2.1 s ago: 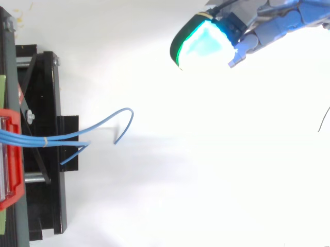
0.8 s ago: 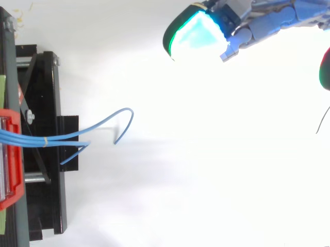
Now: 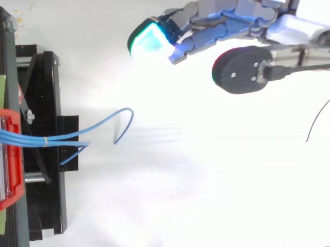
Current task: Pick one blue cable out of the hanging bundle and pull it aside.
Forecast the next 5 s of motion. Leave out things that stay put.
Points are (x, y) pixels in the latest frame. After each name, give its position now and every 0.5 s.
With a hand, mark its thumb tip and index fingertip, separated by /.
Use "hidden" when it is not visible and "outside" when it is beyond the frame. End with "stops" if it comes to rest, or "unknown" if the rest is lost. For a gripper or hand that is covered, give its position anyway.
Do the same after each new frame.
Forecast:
blue cable with tan band: (77, 133) (77, 133) (77, 133) (77, 133) (80, 138) (79, 139) (80, 141) (78, 144) (77, 152) (77, 154) (77, 155)
plain blue cable: (54, 143) (54, 143) (54, 143) (54, 143) (54, 145) (56, 146) (58, 147) (58, 148) (58, 152) (58, 153) (56, 155)
plain blue cable: (52, 144) (52, 144) (52, 144) (52, 144) (52, 146) (53, 147) (55, 148) (55, 149) (55, 154) (55, 155) (53, 157)
five-fingered robot hand: (212, 71)/(137, 58) (166, 100)/(101, 83) (150, 104)/(85, 89) (104, 124)/(49, 115) (100, 164)/(49, 152) (91, 166)/(44, 156) (83, 166)/(51, 158) (83, 158)/(52, 147) (85, 160)/(56, 147) (85, 156)/(58, 147) (80, 156)/(55, 147)

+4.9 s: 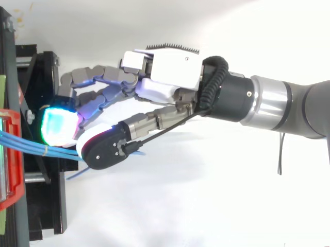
blue cable with tan band: (77, 153) (75, 165) (70, 171) (64, 175) (65, 173) (66, 172) (67, 171) (67, 171) (67, 172) (69, 170) (71, 167)
plain blue cable: (57, 153) (53, 164) (49, 166) (49, 172) (48, 170) (48, 169) (48, 168) (48, 168) (48, 169) (50, 167) (52, 164)
plain blue cable: (54, 155) (51, 165) (47, 168) (47, 174) (46, 172) (46, 172) (46, 171) (46, 171) (46, 172) (48, 170) (50, 168)
five-fingered robot hand: (80, 151)/(57, 144) (76, 173)/(51, 161) (76, 178)/(52, 169) (69, 179)/(45, 175) (67, 178)/(45, 174) (67, 178)/(46, 173) (67, 177)/(47, 172) (64, 181)/(43, 174) (57, 188)/(36, 178) (60, 189)/(40, 179) (66, 189)/(47, 178)

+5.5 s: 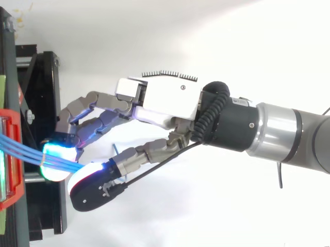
blue cable with tan band: (73, 164) (72, 161) (71, 158) (71, 151) (71, 130) stops
plain blue cable: (55, 162) (56, 160) (57, 157) (57, 151) (59, 134) (61, 131) stops
plain blue cable: (53, 166) (53, 164) (54, 161) (54, 155) (56, 138) (57, 136) (57, 137) (57, 138) (57, 139) stops
five-fingered robot hand: (72, 189)/(54, 178) (74, 189)/(55, 176) (76, 189)/(56, 175) (68, 166)/(58, 169) (75, 156)/(66, 150) (85, 160)/(67, 148) (75, 145)/(67, 146) (76, 147)/(67, 146) (77, 148)/(67, 146) (78, 150)/(67, 146) (85, 160)/(64, 144)

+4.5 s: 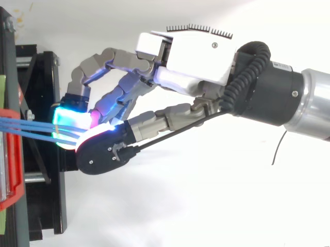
plain blue cable: (61, 132) (61, 131) (61, 131) (60, 130) (60, 130) (61, 132) (61, 133) (61, 135) (61, 138) (61, 138) (55, 144)
five-fingered robot hand: (78, 150)/(67, 146) (85, 160)/(64, 144) (90, 166)/(62, 142) (83, 152)/(63, 141) (88, 153)/(64, 142) (87, 155)/(67, 145) (83, 148)/(71, 146) (86, 151)/(75, 147) (88, 160)/(74, 148) (82, 148)/(74, 148) (93, 158)/(72, 146)

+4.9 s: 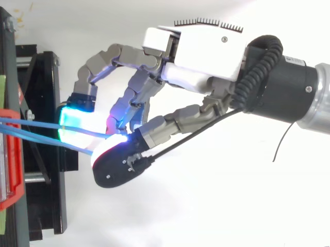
blue cable with tan band: (74, 130) (74, 128) (75, 130) (76, 133) (76, 135) (77, 135) (77, 137) (77, 142) (77, 146) stops
plain blue cable: (60, 144) (36, 146) (40, 148) (44, 149) (47, 151) (49, 151) (50, 152) (50, 155) (51, 158) stops
plain blue cable: (53, 143) (51, 143) (51, 143) (51, 143) (51, 143) (51, 143) (50, 145) (50, 150) (49, 154) stops
five-fingered robot hand: (95, 161)/(73, 147) (85, 145)/(68, 146) (87, 146)/(74, 148) (90, 148)/(80, 150) (93, 150)/(86, 153) (101, 151)/(95, 154) (109, 155)/(102, 157) (115, 161)/(108, 165) (120, 166)/(113, 170) stops

